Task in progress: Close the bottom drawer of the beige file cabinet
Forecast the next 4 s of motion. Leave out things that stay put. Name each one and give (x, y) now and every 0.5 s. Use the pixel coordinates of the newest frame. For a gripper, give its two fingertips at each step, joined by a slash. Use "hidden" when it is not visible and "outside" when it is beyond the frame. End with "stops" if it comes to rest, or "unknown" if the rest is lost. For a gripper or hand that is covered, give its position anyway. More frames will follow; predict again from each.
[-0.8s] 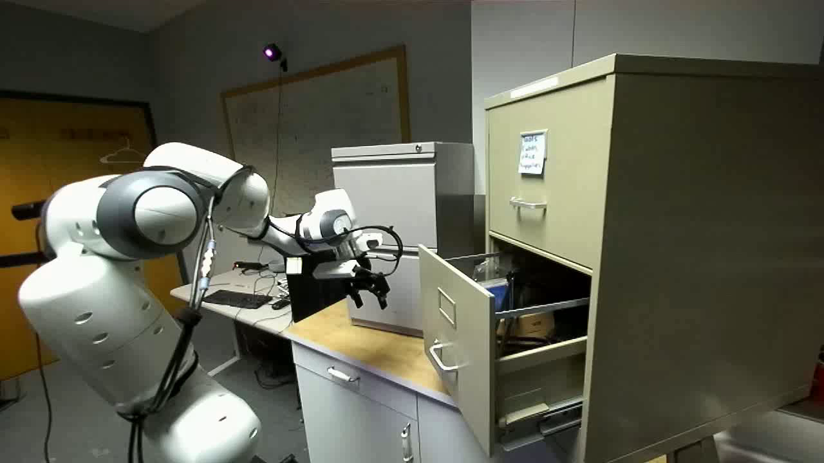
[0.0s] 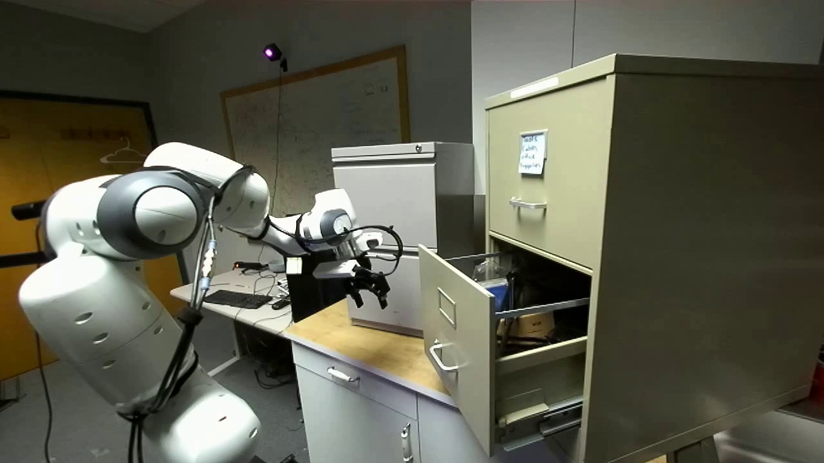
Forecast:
beige file cabinet drawer: (496, 338) (496, 338) (496, 338) (497, 338) (503, 336) (512, 334) (520, 331) (531, 328) (540, 326)
gripper: (385, 307)/(362, 306) (395, 309)/(382, 307) (406, 327)/(405, 327) (421, 336)/(421, 336) (434, 333)/(434, 333) (448, 329)/(448, 329) (460, 322)/(460, 321) (478, 307)/(478, 307) (490, 294)/(490, 294)

